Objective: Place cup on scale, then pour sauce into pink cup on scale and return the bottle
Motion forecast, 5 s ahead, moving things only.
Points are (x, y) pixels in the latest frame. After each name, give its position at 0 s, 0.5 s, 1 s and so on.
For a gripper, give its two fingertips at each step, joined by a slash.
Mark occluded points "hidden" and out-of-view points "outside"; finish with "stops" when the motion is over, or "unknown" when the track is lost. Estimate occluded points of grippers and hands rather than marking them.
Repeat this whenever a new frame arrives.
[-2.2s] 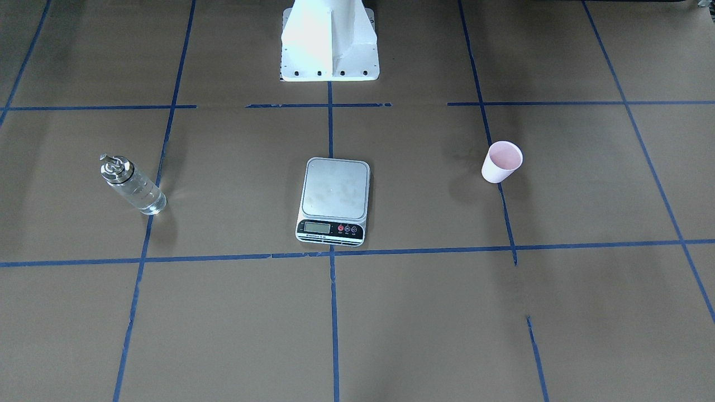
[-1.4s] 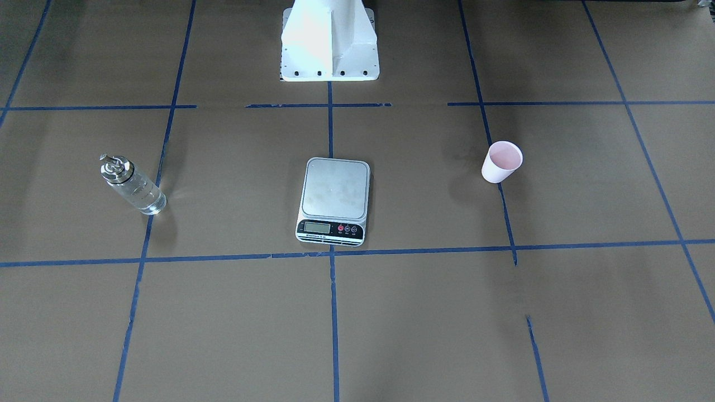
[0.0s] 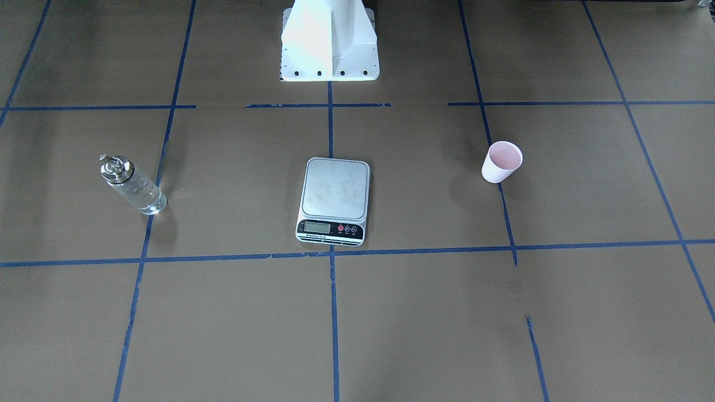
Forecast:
pink cup: (502, 162) (502, 162) (502, 162) (502, 162) (501, 162) (500, 161) (477, 161) (398, 166) (345, 169) (336, 170) (334, 172)
robot's left gripper: outside (697, 177)/(649, 160) (586, 163)/(557, 159) (556, 160)/(532, 157) (531, 159)/(509, 156) (518, 160)/(510, 160) (504, 159)/(503, 159) (422, 157)/(421, 157) (357, 169)/(356, 169) (350, 169)/(349, 169) (352, 169)/(347, 168)

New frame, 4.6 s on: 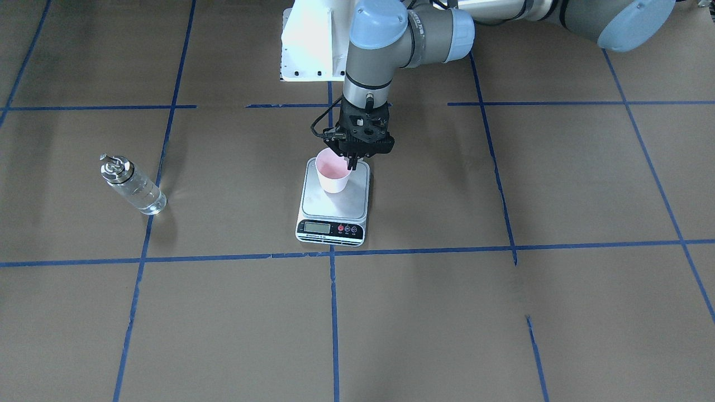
robot's left gripper: (350, 169)/(349, 169) (355, 168)/(344, 168) (387, 155)/(345, 149) (504, 161)/(453, 149) outside/(675, 166) outside outside outside outside outside outside
robot's right gripper: outside outside outside outside (107, 111)/(57, 117) (169, 112)/(123, 116) (157, 138)/(114, 142) (160, 162)/(119, 166) (161, 172)/(118, 175) stops

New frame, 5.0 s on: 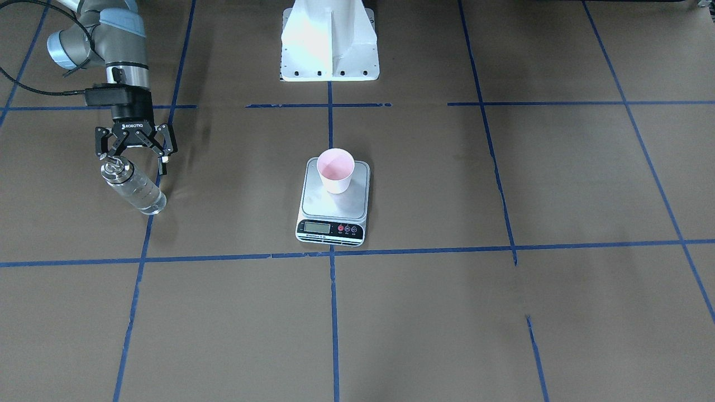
clear glass bottle with metal spout: (135, 186) (135, 186) (135, 186) (147, 180) (161, 173) (175, 166) (199, 165) (223, 165) (240, 165) (246, 169) (252, 173)
robot's right gripper: (161, 175)/(118, 178) (156, 188)/(112, 189) (156, 199)/(115, 200) (150, 201)/(119, 201) (167, 186)/(131, 188) (193, 182)/(156, 185) (211, 185)/(175, 183) (248, 181)/(221, 173) (255, 193)/(235, 182) (258, 197)/(242, 185) (260, 194)/(248, 181)

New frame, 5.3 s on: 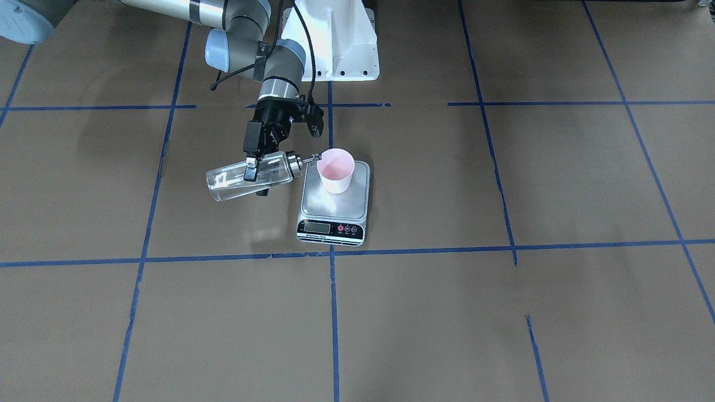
robot's right gripper: (260, 194)/(250, 181) (258, 193)/(252, 178) (258, 191)/(253, 175) (257, 191)/(253, 174) (256, 190)/(252, 173) (256, 190)/(253, 172) (256, 190)/(253, 172) (257, 189)/(253, 172) (263, 187)/(252, 171) (279, 187)/(256, 177) (289, 190)/(258, 189)

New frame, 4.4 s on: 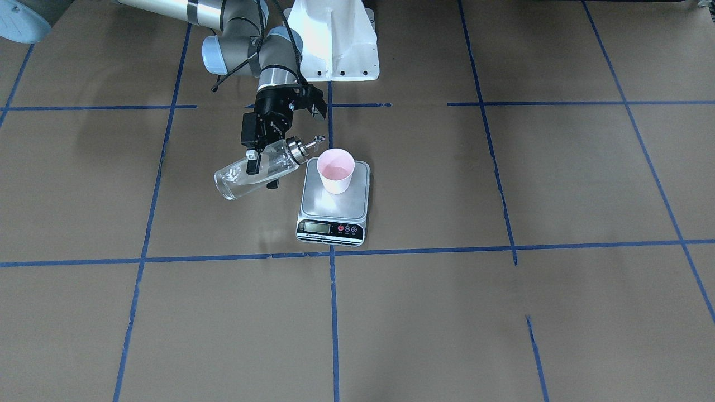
clear glass bottle with metal spout: (261, 169) (259, 179) (255, 188) (234, 198) (164, 199) (159, 189) (160, 178) (160, 180) stops
robot's right gripper: (273, 187)/(254, 175) (291, 185)/(261, 183) (272, 204)/(239, 206) (244, 218)/(209, 221) (187, 219)/(151, 221) (177, 195)/(143, 195) (175, 193)/(143, 193) (171, 201)/(140, 202) stops

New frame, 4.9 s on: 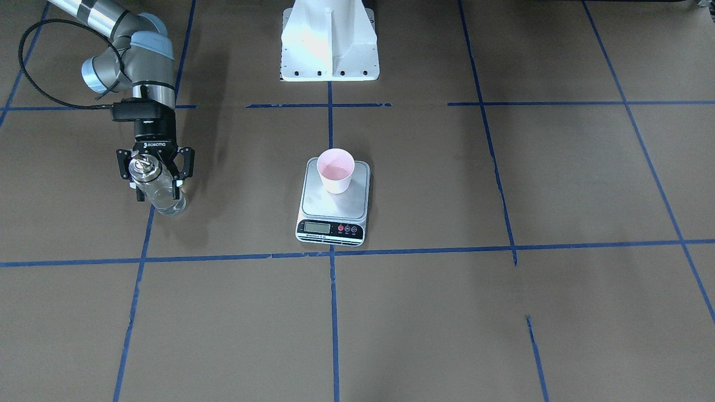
robot's right gripper: (173, 200)/(141, 202) (172, 200)/(140, 202) (173, 200)/(141, 202) (178, 196)/(133, 198) (175, 196)/(130, 198) (172, 191)/(127, 193) (173, 175)/(129, 178) (147, 152)/(103, 158) (116, 155)/(68, 159) (55, 190)/outside outside

